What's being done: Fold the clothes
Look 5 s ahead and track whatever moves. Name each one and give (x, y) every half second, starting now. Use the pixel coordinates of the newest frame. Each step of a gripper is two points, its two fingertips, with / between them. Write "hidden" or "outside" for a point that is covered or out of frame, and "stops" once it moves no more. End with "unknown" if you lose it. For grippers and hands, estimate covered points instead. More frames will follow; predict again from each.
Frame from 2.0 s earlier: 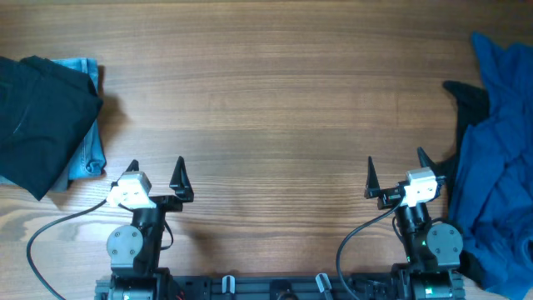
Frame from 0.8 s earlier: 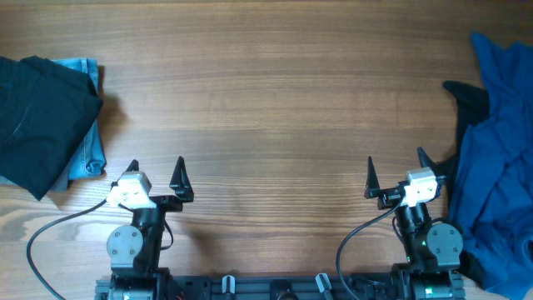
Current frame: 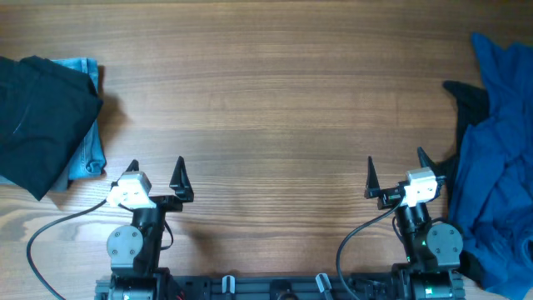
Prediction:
blue polo shirt: (505, 171) (505, 171) (505, 171) (505, 171) (505, 171) (505, 171) (505, 171) (505, 171) (504, 169) (498, 150) (421, 146)
robot's right gripper: (371, 158)/(417, 149) (371, 158)/(417, 149) (371, 158)/(417, 149) (371, 158)/(417, 149) (371, 159)/(416, 152) (372, 143)/(416, 139) (409, 153)/(446, 177) (467, 175)/(485, 209) (465, 196)/(466, 198) (506, 118)/(506, 119) (366, 91)/(369, 89)

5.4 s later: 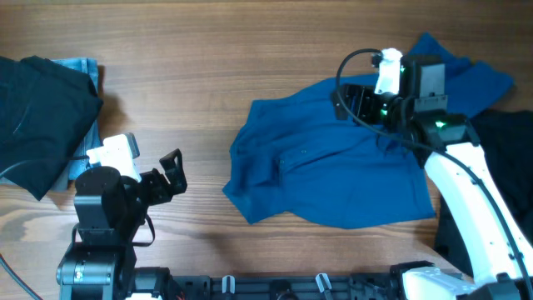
blue polo shirt: (360, 143) (360, 143) (360, 143) (321, 121) (283, 98) (275, 93) (275, 93) (275, 93) (270, 95) (266, 101) (263, 107)
robot's left gripper: (134, 162)/(178, 153) (144, 152)/(184, 142) (199, 150)/(227, 138) (248, 140)/(248, 140) (136, 41)/(160, 19) (197, 150)/(227, 127) (245, 174)/(277, 155) (256, 164)/(267, 157) (232, 155)/(232, 155) (155, 156)/(155, 156) (130, 161)/(130, 161)
robot's right gripper: (334, 94)/(372, 97) (369, 120)/(411, 130) (385, 135)/(427, 151) (388, 137)/(429, 153) (388, 137)/(429, 153) (388, 131)/(429, 148) (388, 132)/(429, 148) (388, 133)/(429, 149) (391, 133)/(432, 150) (415, 127)/(453, 149) (411, 139)/(419, 145)

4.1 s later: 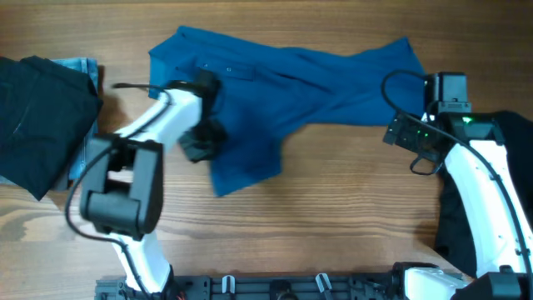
blue polo shirt: (269, 96) (265, 102) (262, 109) (260, 112) stops
robot's left gripper: (212, 159)/(212, 159) (141, 158)/(141, 158) (130, 161)/(130, 161) (131, 161)/(131, 161) (131, 159)/(131, 159) (130, 158)/(130, 158) (130, 160)/(131, 159) (130, 160)/(131, 159) (131, 160)/(131, 160) (121, 174)/(138, 158) (103, 178)/(137, 154)
robot's right gripper: (395, 133)/(436, 151) (414, 128)/(451, 150) (410, 132)/(417, 137) (448, 127)/(459, 137) (424, 111)/(434, 127) (414, 114)/(422, 119) (434, 106)/(435, 107) (500, 129)/(507, 137) (419, 97)/(434, 110) (383, 119)/(403, 127) (385, 119)/(406, 127)

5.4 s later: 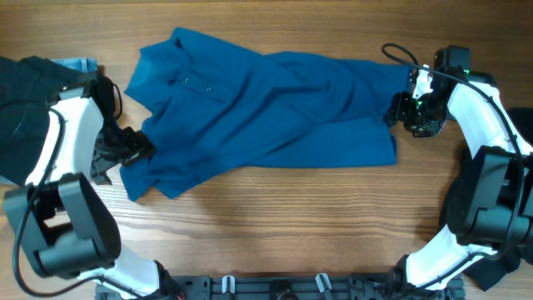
robot's left gripper: (113, 183)/(147, 164) (134, 193)/(158, 178) (151, 176)/(153, 174) (150, 162)/(150, 162) stops
robot's right gripper: (385, 119)/(406, 127) (385, 118)/(407, 126) (385, 119)/(407, 127) (386, 139)/(407, 147) (399, 129)/(425, 138) (384, 120)/(407, 127) (359, 115)/(380, 120) (369, 120)/(386, 125) (374, 128)/(375, 128) (410, 146)/(410, 146) (392, 177)/(407, 181)

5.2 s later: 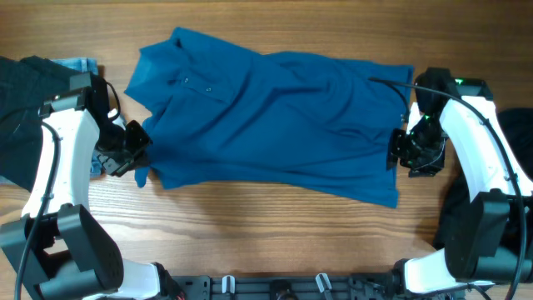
blue polo shirt: (268, 119) (268, 119) (268, 120) (268, 120) (269, 120) (269, 119) (268, 109) (270, 90) (250, 94) (254, 84) (238, 33)
robot's left gripper: (149, 164)/(149, 163) (149, 163)/(149, 163) (149, 162)/(149, 162) (149, 162)/(149, 162) (149, 162)/(149, 162) (149, 162)/(149, 162) (142, 146)/(142, 146) (104, 82)/(104, 82) (51, 56)/(51, 56) (76, 8)/(76, 8) outside
robot's right gripper: (387, 168)/(408, 174) (377, 182)/(395, 189) (366, 183)/(383, 190) (371, 183)/(389, 191) (382, 189)/(389, 192) (386, 197)/(387, 197) (396, 147)/(397, 147) (430, 81)/(431, 81) (510, 37)/(511, 37) outside outside

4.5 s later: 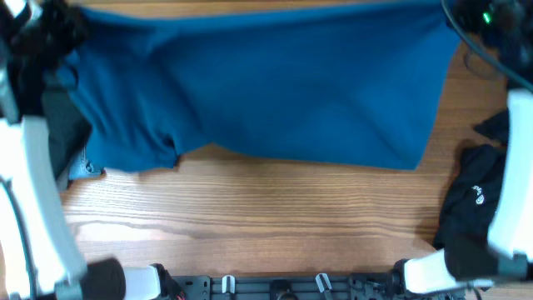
blue polo shirt: (254, 84) (238, 33) (248, 29) (285, 86) (287, 101) (283, 111) (284, 118) (290, 117) (294, 112) stops
robot's left gripper: (76, 8)/(76, 8) outside outside (170, 113)/(170, 113) (175, 171)/(175, 171) (163, 182)/(163, 182) (160, 181)/(160, 181) (168, 180)/(168, 180) (174, 133)/(175, 133) (180, 132)/(191, 127) (156, 145)/(176, 134)
robot's right gripper: outside outside outside (455, 81)/(456, 81) (435, 140)/(435, 140) (445, 173)/(446, 173) (461, 175)/(462, 175) (476, 177)/(477, 178) (460, 140)/(460, 140) (445, 124)/(449, 126) (433, 132)/(454, 144)

